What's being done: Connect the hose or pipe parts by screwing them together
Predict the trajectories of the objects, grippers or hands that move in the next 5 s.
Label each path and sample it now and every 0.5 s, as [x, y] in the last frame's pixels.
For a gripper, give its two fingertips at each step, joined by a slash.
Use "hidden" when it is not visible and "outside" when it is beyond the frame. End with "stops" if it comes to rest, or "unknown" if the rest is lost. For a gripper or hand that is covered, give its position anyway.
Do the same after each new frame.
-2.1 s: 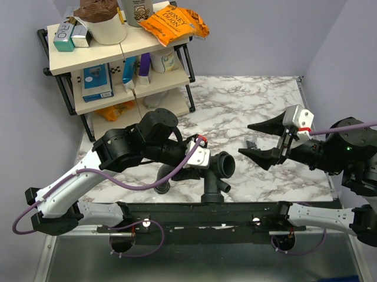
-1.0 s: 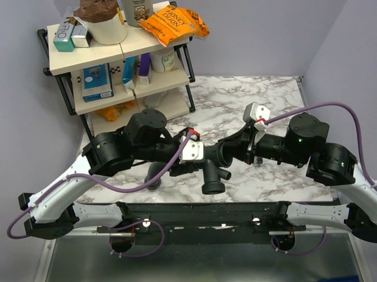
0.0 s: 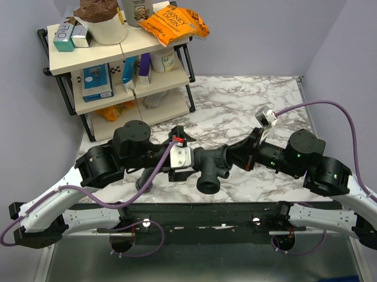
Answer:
grey corrugated hose: [160, 167] [167, 167] [167, 170] [168, 169] [165, 172] [160, 174] [166, 170] [166, 171] [163, 174] stops
robot's left gripper: [198, 143]/[199, 171] [198, 143]/[200, 172] [200, 152]/[201, 180] [203, 151]/[205, 175] [203, 161]/[203, 173] [202, 161]/[202, 174] [203, 151]/[205, 178] [202, 153]/[204, 179] [203, 158]/[204, 175] [202, 159]/[204, 175] [202, 154]/[205, 175]

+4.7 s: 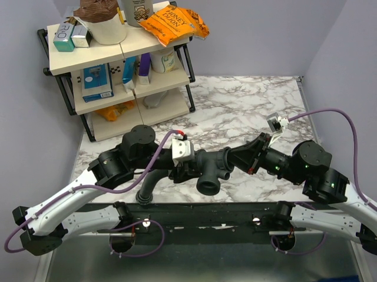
grey corrugated hose: [160, 173] [161, 174] [161, 174] [163, 170] [163, 166] [164, 166] [165, 166] [164, 167] [160, 171] [154, 171] [145, 169]
grey branched pipe fitting: [213, 166] [212, 165] [211, 165] [211, 155] [211, 146] [211, 145] [210, 146] [209, 150] [214, 161] [216, 168] [219, 168]
robot's left gripper: [202, 158]/[203, 175] [203, 156]/[204, 173] [202, 156]/[204, 173] [200, 151]/[203, 167] [200, 143]/[204, 158] [203, 142]/[207, 157] [204, 146]/[207, 161] [203, 154]/[204, 170] [200, 166]/[198, 183] [199, 170]/[196, 186] [202, 164]/[199, 181]
robot's right gripper: [221, 153]/[222, 152] [221, 152]/[222, 151] [219, 154]/[226, 146] [251, 136]/[258, 128] [228, 159]/[228, 159] [215, 170]/[215, 170] [202, 164]/[202, 164] [195, 151]/[195, 151] [202, 138]/[202, 138] [210, 137]/[210, 137] [216, 143]/[216, 143]

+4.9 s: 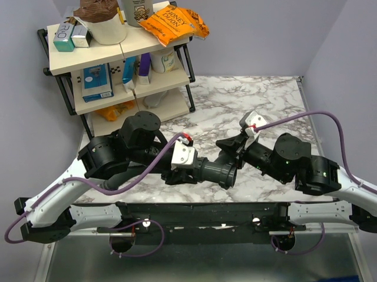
grey corrugated hose: [145, 169] [146, 166] [143, 165] [154, 164] [171, 167] [176, 174] [174, 169] [171, 161] [172, 156] [173, 156] [173, 160]
grey branched pipe fitting: [219, 169] [222, 163] [223, 159] [228, 155] [232, 150] [233, 153] [231, 143] [226, 134] [220, 128] [216, 125] [213, 124]
robot's left gripper: [201, 164]/[198, 182] [205, 156]/[204, 173] [204, 150]/[204, 166] [209, 148]/[206, 165] [209, 145]/[206, 162] [210, 150]/[208, 166] [208, 140]/[209, 156] [205, 129]/[209, 144] [202, 124]/[208, 138] [200, 122]/[207, 135] [204, 129]/[210, 142]
robot's right gripper: [216, 142]/[216, 142] [224, 146]/[225, 144] [226, 146]/[234, 138] [218, 137]/[231, 129] [231, 142]/[241, 134] [240, 131]/[251, 123] [241, 138]/[248, 133] [233, 143]/[237, 139] [220, 147]/[223, 144] [212, 147]/[214, 144] [205, 138]/[207, 134]

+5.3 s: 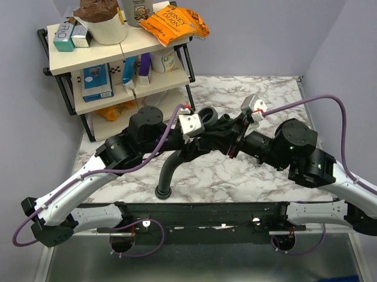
grey corrugated hose: [173, 162] [178, 175] [184, 192] [191, 211] [191, 212] [191, 212] [191, 212] [191, 212] [191, 212] [191, 208] [191, 190]
grey branched pipe fitting: [212, 123] [227, 150] [246, 184] [252, 195] [252, 197] [252, 197] [252, 198] [252, 199] [252, 199] [251, 196] [250, 185]
robot's left gripper: [207, 137]/[211, 151] [209, 150]/[210, 164] [210, 158]/[210, 158] [219, 166]/[217, 187] [230, 186]/[236, 204] [241, 189]/[250, 208] [242, 196]/[250, 215] [236, 198]/[245, 216] [237, 197]/[247, 215] [238, 197]/[247, 215] [238, 199]/[244, 212]
robot's right gripper: [203, 131]/[206, 128] [209, 119]/[211, 116] [221, 115]/[222, 114] [242, 129]/[254, 124] [276, 137]/[290, 138] [281, 139]/[298, 141] [285, 143]/[301, 144] [288, 142]/[304, 144] stops

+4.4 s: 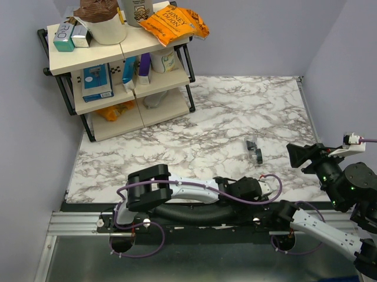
grey corrugated hose: [191, 212] [191, 195] [191, 177] [190, 167] [190, 167] [187, 166] [175, 162] [171, 159] [172, 156] [174, 153] [175, 151]
grey branched pipe fitting: [252, 199] [250, 188] [249, 177] [246, 174] [242, 169] [238, 157] [234, 149] [233, 143] [234, 139] [235, 134] [233, 126]
robot's left gripper: [238, 197]/[247, 215] [240, 200]/[247, 213] [224, 175]/[228, 190] [230, 173]/[227, 191] [224, 161]/[223, 180] [220, 151]/[220, 171] [215, 138]/[219, 157] [217, 140]/[218, 160] [217, 137]/[218, 158] [216, 125]/[221, 144] [217, 119]/[224, 137]
robot's right gripper: [289, 143]/[306, 145] [288, 144]/[305, 145] [286, 144]/[304, 145] [261, 124]/[279, 119] [243, 133]/[254, 127] [236, 137]/[243, 131] [242, 134]/[248, 130] [242, 129]/[257, 121] [239, 132]/[250, 125] [239, 142]/[244, 137] [234, 148]/[236, 143]

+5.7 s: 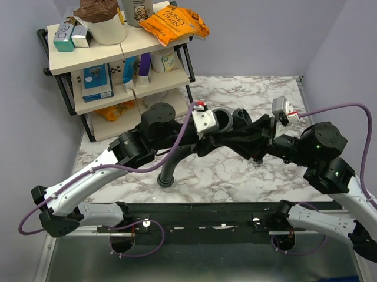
grey corrugated hose: [178, 155] [177, 162] [180, 167] [171, 170] [163, 170] [169, 155] [190, 144] [196, 153] [180, 171] [178, 177] [178, 180]
grey branched pipe fitting: [227, 122] [227, 127] [235, 148] [236, 152] [233, 153] [229, 119] [232, 91] [219, 98] [192, 117] [187, 124] [185, 126]
robot's left gripper: [220, 125]/[226, 143] [221, 137]/[225, 156] [224, 152]/[224, 171] [221, 156]/[221, 175] [218, 155]/[218, 174] [211, 127]/[217, 145] [222, 103]/[233, 114] [206, 112]/[219, 116] [184, 133]/[197, 133] [178, 136]/[194, 136] [150, 122]/[169, 123]
robot's right gripper: [221, 138]/[223, 132] [217, 128]/[219, 122] [217, 117]/[220, 111] [221, 117]/[226, 112] [222, 116]/[227, 112] [244, 97]/[270, 86] [276, 103]/[304, 98] [264, 117]/[290, 110] [233, 137]/[252, 127] [187, 174]/[201, 160] [166, 177]/[182, 165]

